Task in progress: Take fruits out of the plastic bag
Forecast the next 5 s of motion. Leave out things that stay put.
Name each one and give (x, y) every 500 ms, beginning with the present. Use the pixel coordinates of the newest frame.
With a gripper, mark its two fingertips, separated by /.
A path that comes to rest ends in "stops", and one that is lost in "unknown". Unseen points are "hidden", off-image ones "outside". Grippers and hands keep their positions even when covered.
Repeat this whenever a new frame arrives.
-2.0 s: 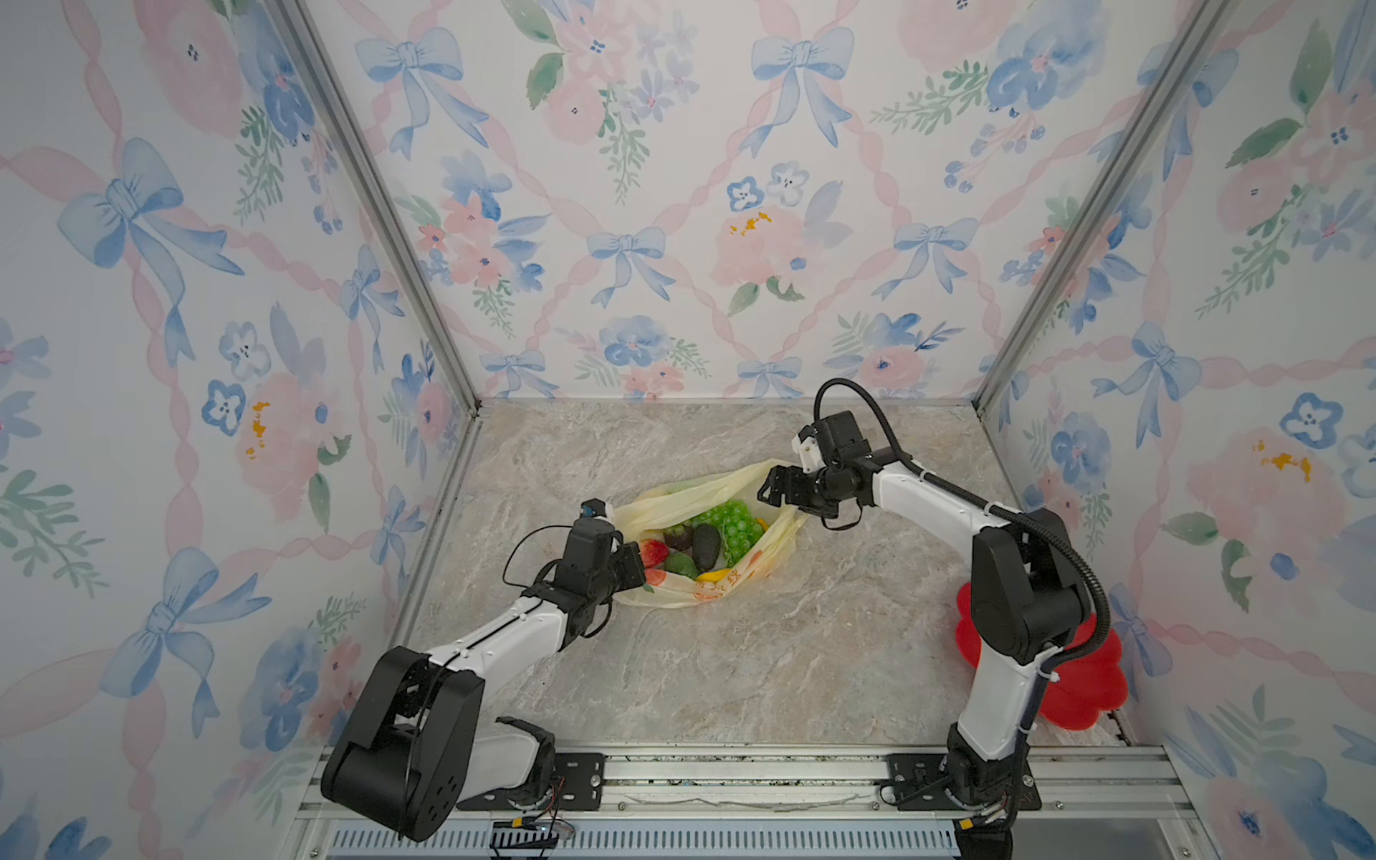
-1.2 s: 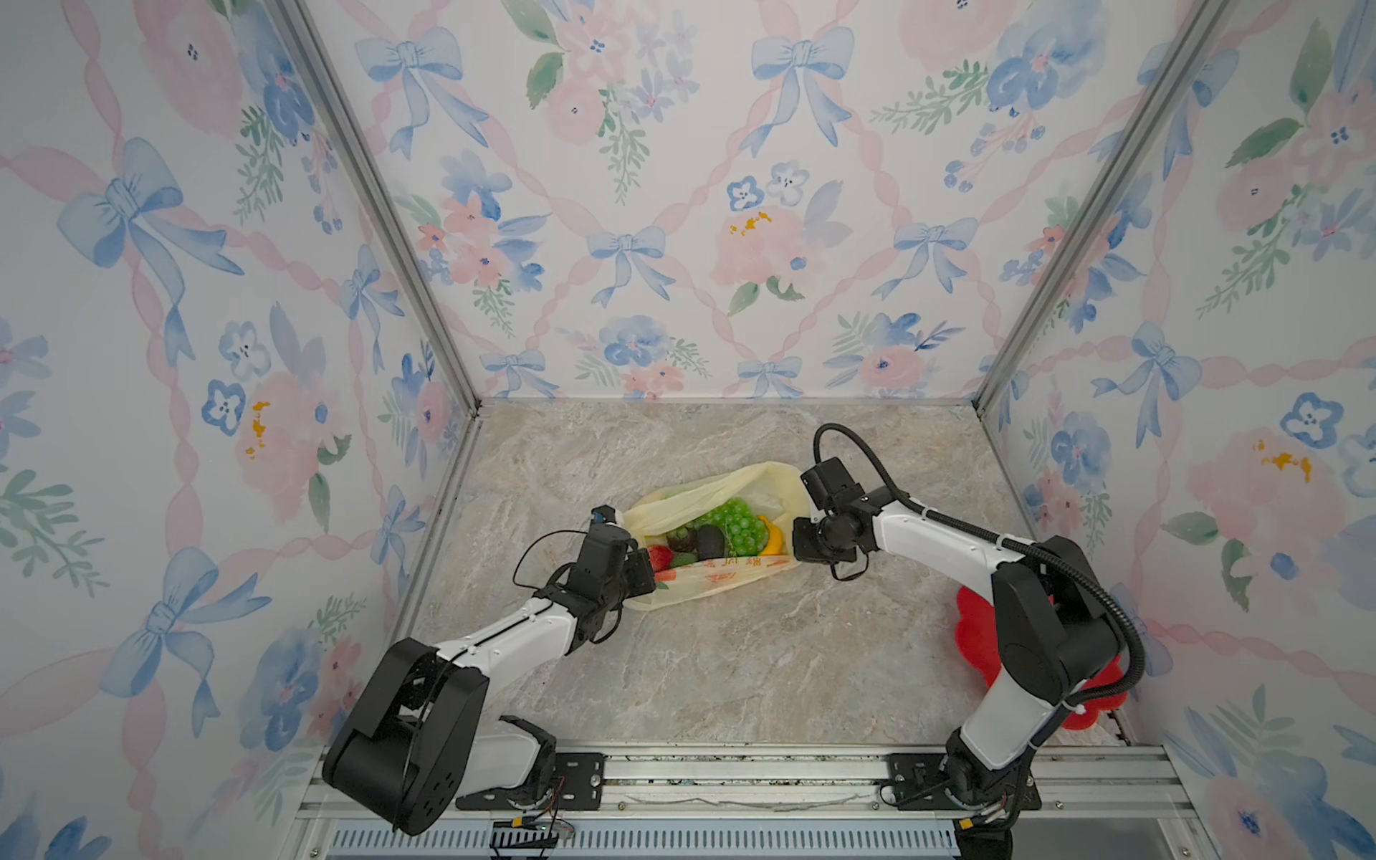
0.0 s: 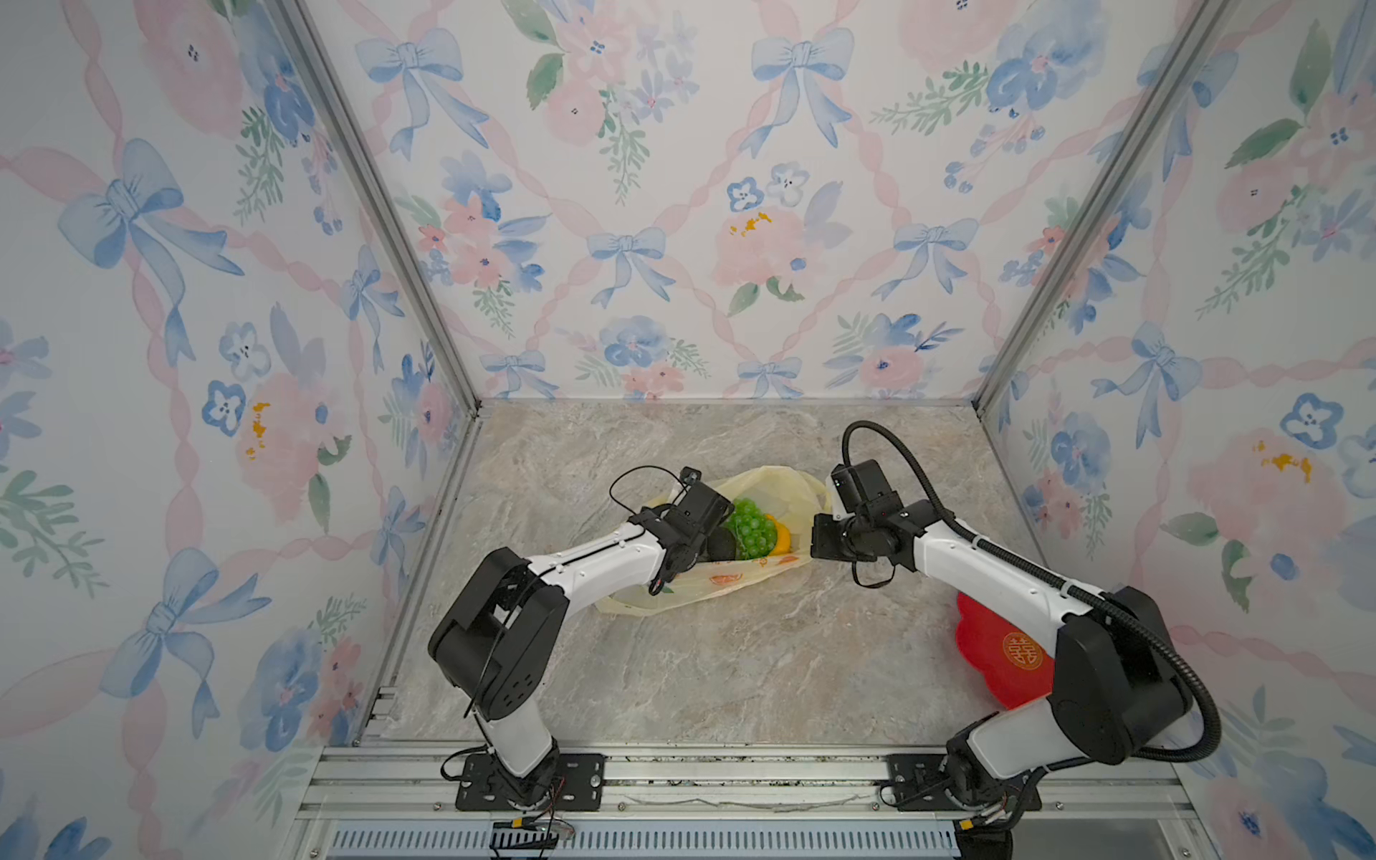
pale yellow plastic bag: (722, 540) (680, 547) (646, 537) (647, 535) (651, 533) (657, 529) (662, 531) (669, 536) stops
dark avocado: (720, 546) (697, 544) (664, 543) stops
robot's left gripper: (647, 524)/(680, 534) (593, 509)/(593, 509) (600, 500)/(600, 500) (601, 499)/(601, 499) (587, 499)/(588, 498) (583, 498)/(602, 493) (567, 528)/(609, 512) (587, 563)/(591, 561) (608, 581)/(609, 581) (620, 583)/(621, 583) (622, 582)/(623, 582)
robot's right gripper: (815, 542)/(816, 542) (794, 548)/(795, 548) (744, 543)/(748, 542) (713, 552)/(752, 528) (720, 519)/(727, 515) (738, 492)/(739, 492) (737, 506)/(738, 506) (739, 494)/(740, 494) (732, 484)/(738, 484) (768, 487)/(813, 486) (913, 556)/(969, 583)

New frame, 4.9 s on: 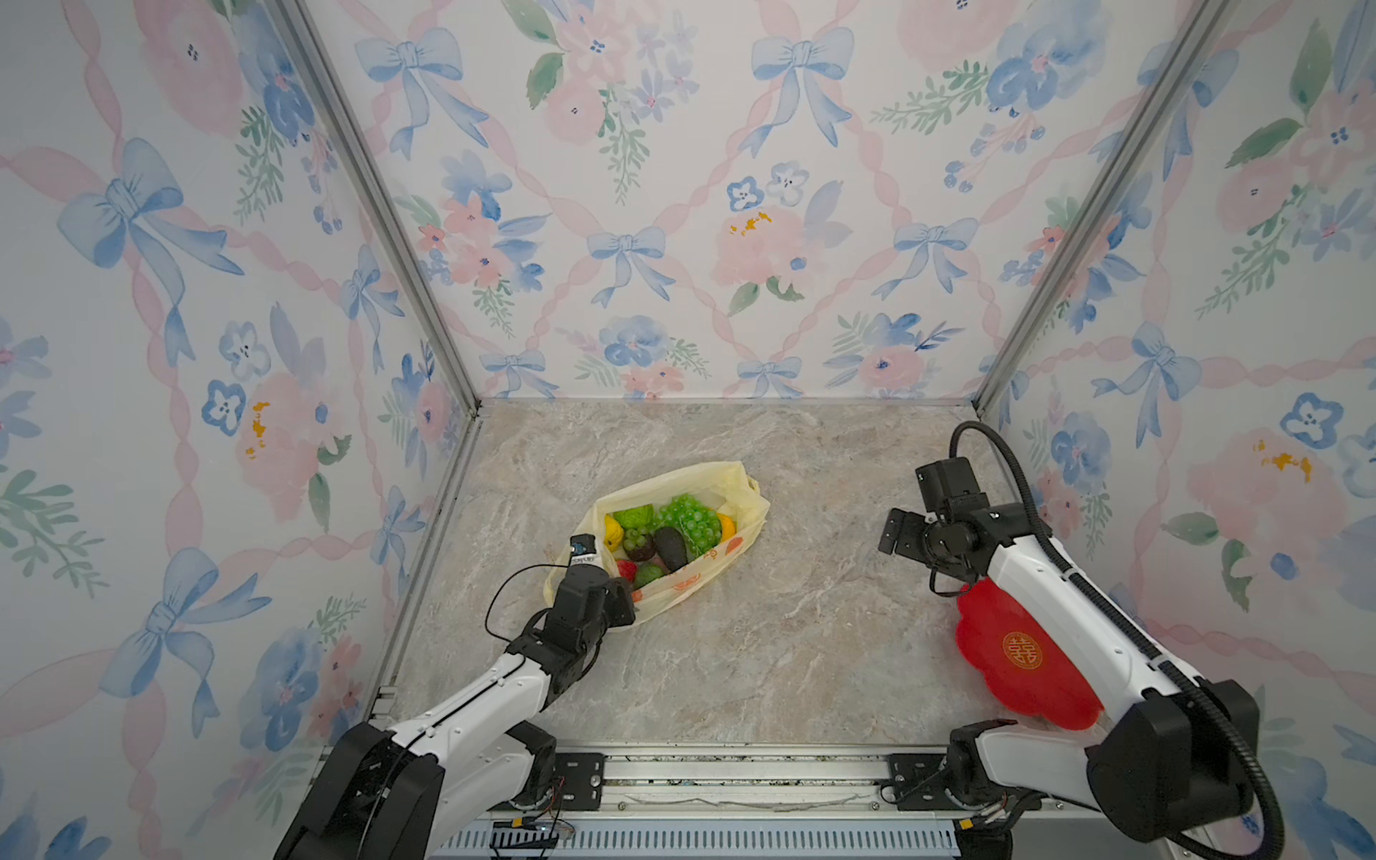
red flower-shaped plate: (1041, 651) (1038, 651) (1004, 643) (944, 623) (927, 616) (927, 615) (920, 617) (884, 628) (861, 636) (856, 638) (851, 641)
robot's right gripper: (889, 539)/(945, 559) (927, 589)/(978, 626) (881, 590)/(932, 619) (802, 577)/(855, 593) (863, 533)/(919, 552) (936, 532)/(986, 565) (941, 551)/(983, 590) (896, 554)/(936, 593) (858, 560)/(901, 595) (781, 500)/(830, 508) (734, 512)/(760, 512)

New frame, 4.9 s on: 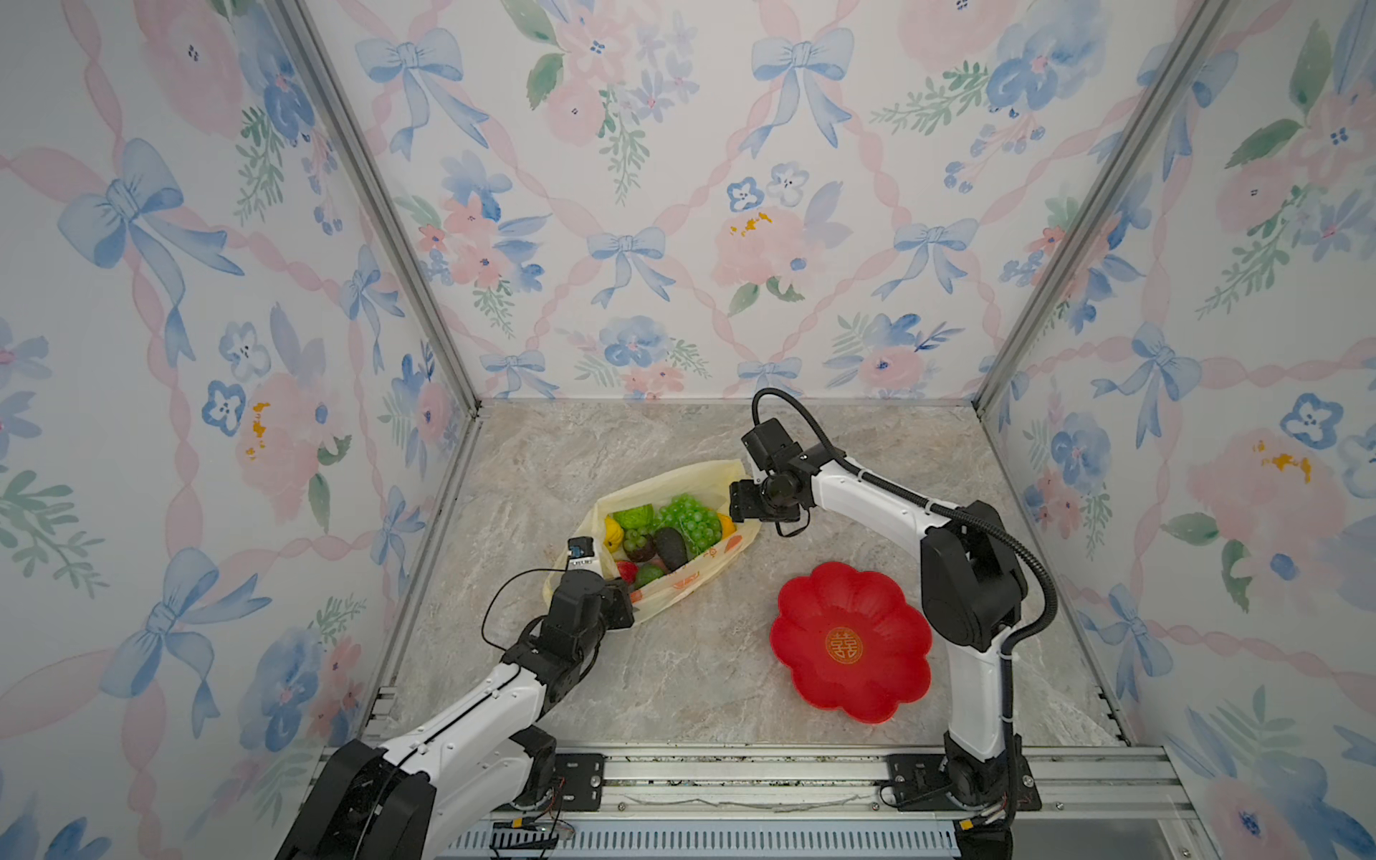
pale yellow plastic bag: (669, 540) (697, 529) (714, 528) (714, 543) (713, 547) (708, 549) (699, 557) stops
green avocado: (647, 574) (677, 562) (694, 560) (693, 572) (692, 573) (692, 572) (686, 577) (682, 582) stops
dark avocado: (669, 546) (698, 541) (716, 540) (716, 547) (716, 548) (716, 548) (708, 553) (703, 557) (703, 557) hidden hidden
robot's left gripper: (622, 582)/(622, 582) (634, 578)/(634, 578) (660, 557)/(660, 557) (648, 589)/(655, 589) (606, 565)/(651, 559) (613, 541)/(653, 536) (612, 563)/(617, 562) (627, 560)/(628, 560) stops
robot's right gripper: (731, 511)/(767, 511) (775, 513)/(777, 514) (818, 524)/(818, 524) (807, 534)/(808, 534) (808, 534)/(809, 534) (805, 533)/(806, 533) (791, 538)/(791, 538) (765, 540)/(797, 541) (727, 540)/(766, 534) (679, 595)/(717, 588) (693, 615)/(732, 608)

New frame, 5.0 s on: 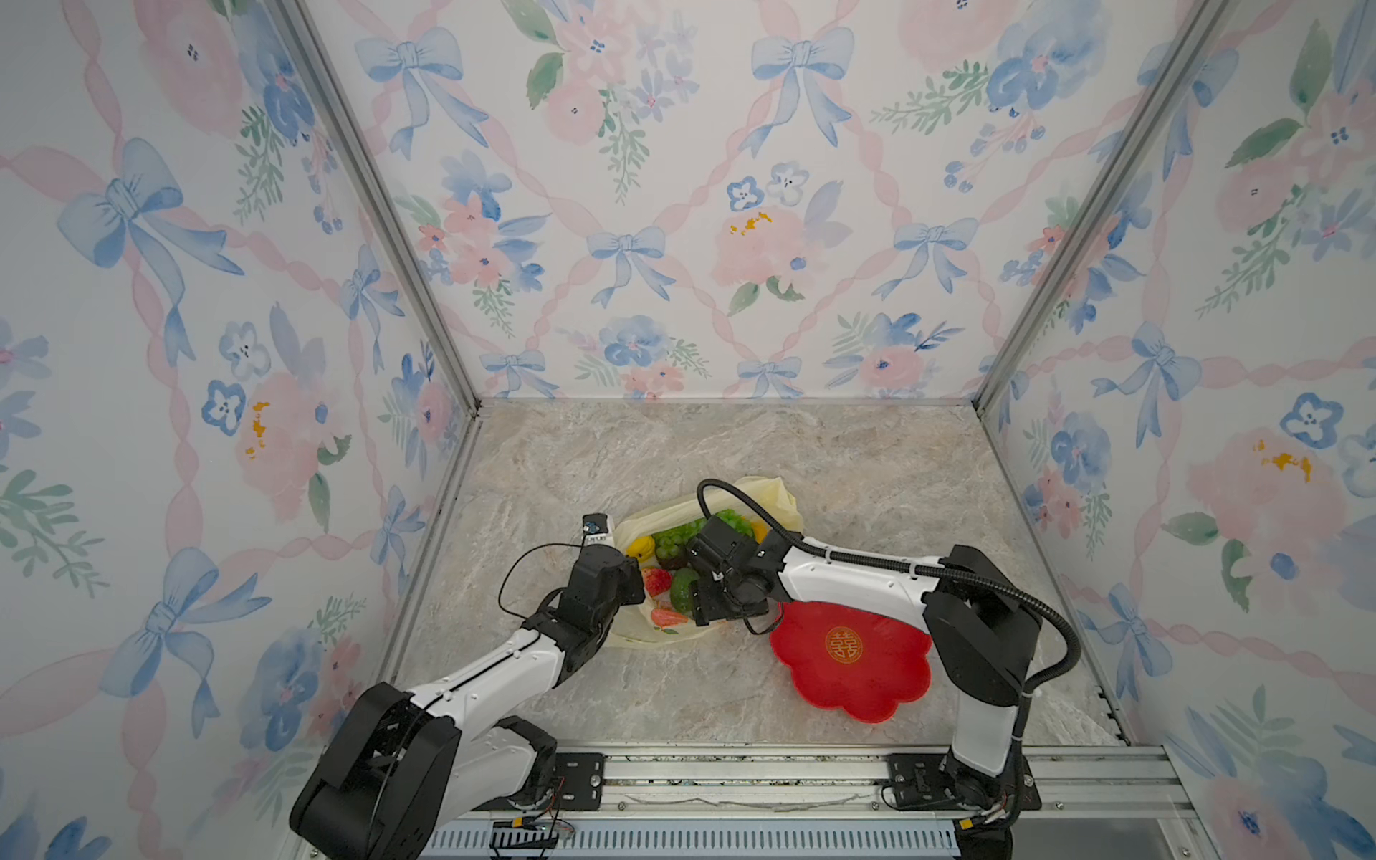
robot's right gripper: (693, 615)/(732, 608) (676, 587)/(709, 585) (671, 587)/(704, 587) (671, 588)/(700, 588) (670, 584)/(694, 583) (670, 579)/(692, 576) (676, 576)/(698, 574) (676, 576)/(698, 574) (675, 564)/(698, 562) (737, 571)/(762, 568) (826, 640)/(853, 636)

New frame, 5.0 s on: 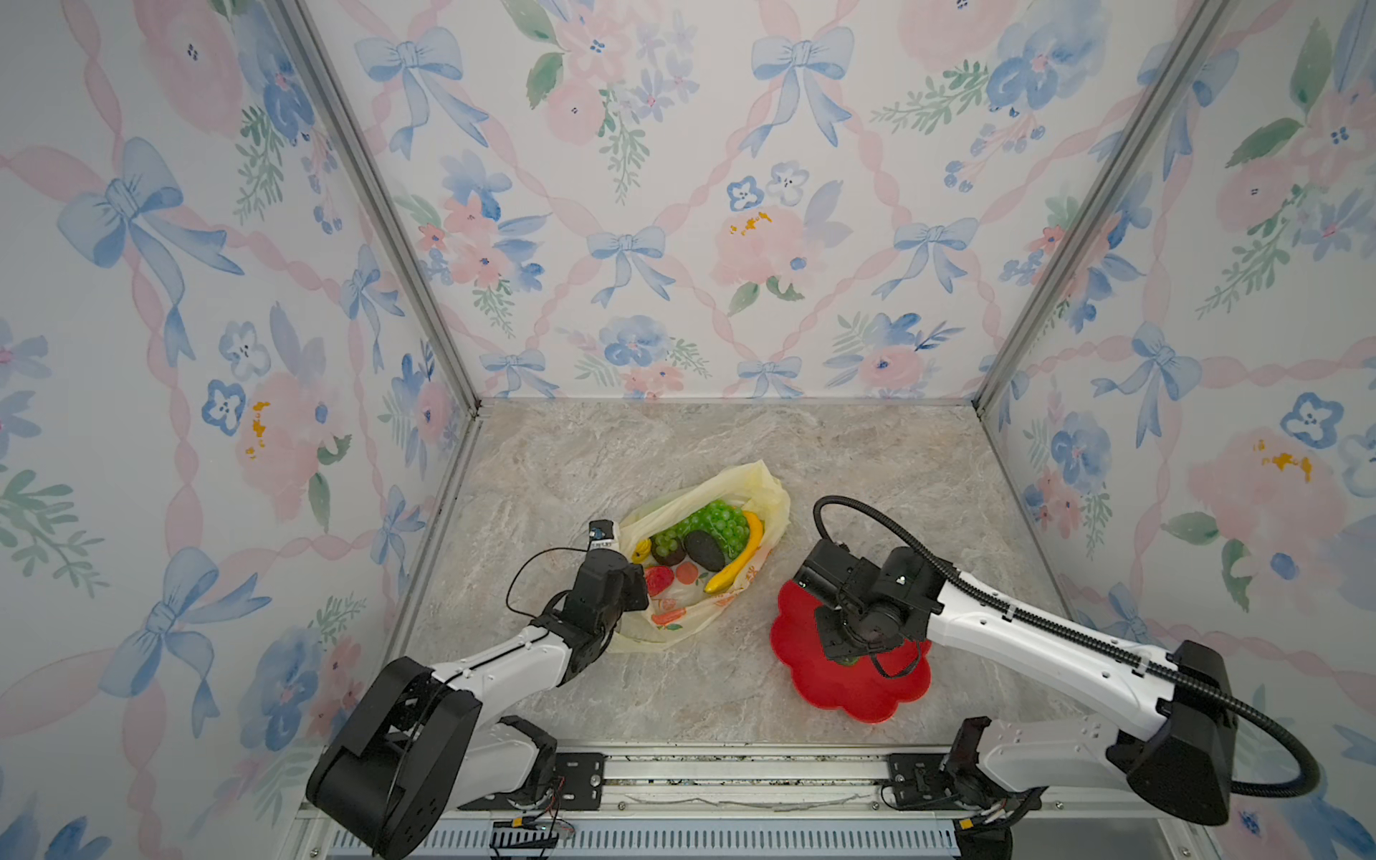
robot's right gripper: (826, 640)/(853, 636) (852, 681)/(880, 675) (859, 692)/(886, 684) (859, 696)/(886, 687) (850, 686)/(894, 671) (838, 632)/(889, 620) (737, 584)/(777, 575) (681, 565)/(710, 558) (686, 558)/(712, 551) stops

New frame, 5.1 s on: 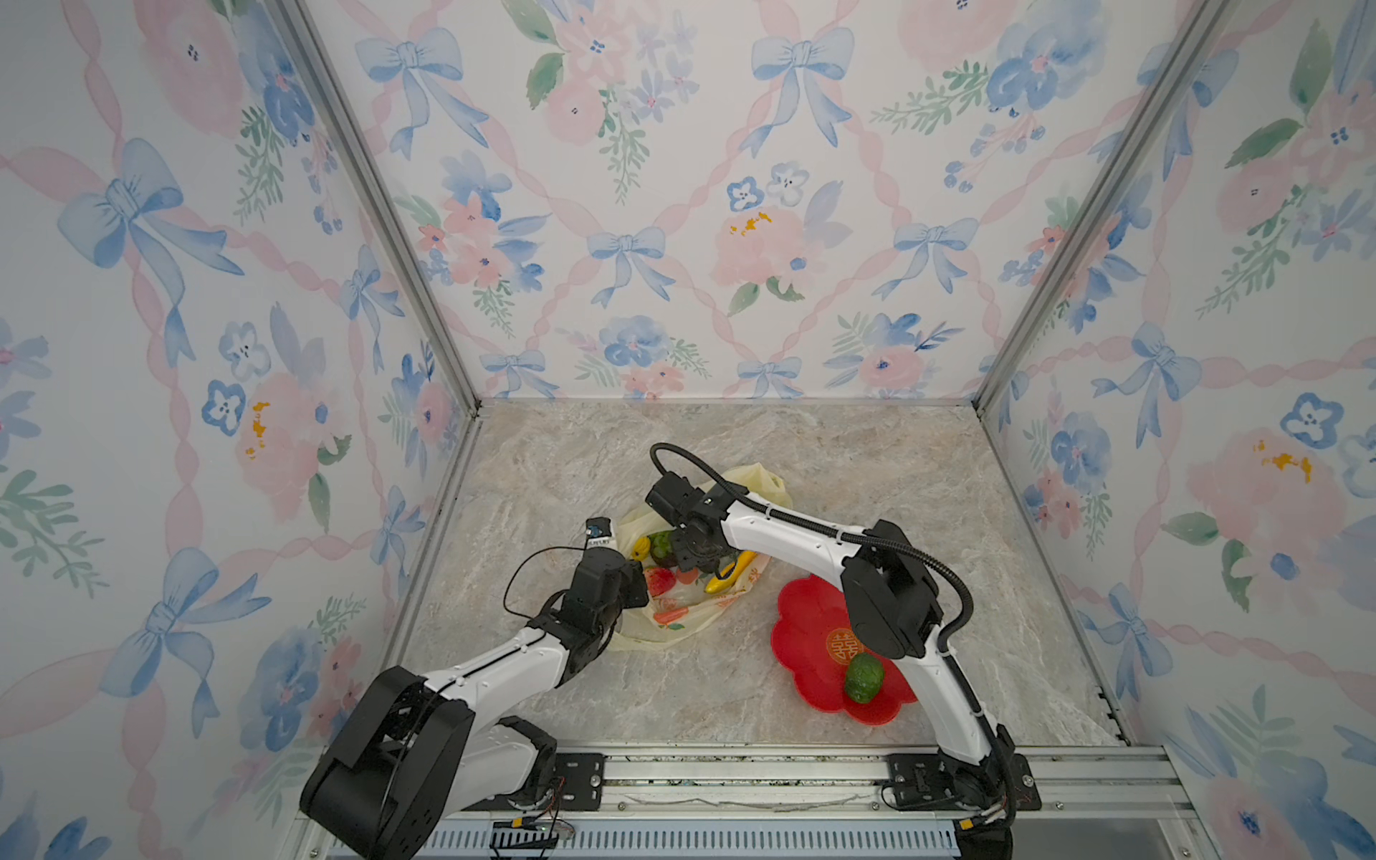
dark avocado: hidden hidden hidden (702, 568) (701, 568) (716, 559) (780, 578) (828, 630) (831, 662) (833, 672) (835, 677)
robot's right gripper: (686, 555)/(714, 544) (689, 554)/(712, 545) (694, 568)/(716, 559) (688, 570)/(714, 561) (686, 569)/(710, 561) (703, 561)/(726, 553) (768, 584)/(794, 576) (816, 636)/(844, 631) (819, 668)/(847, 663) (818, 675)/(847, 670) (817, 683)/(853, 675)

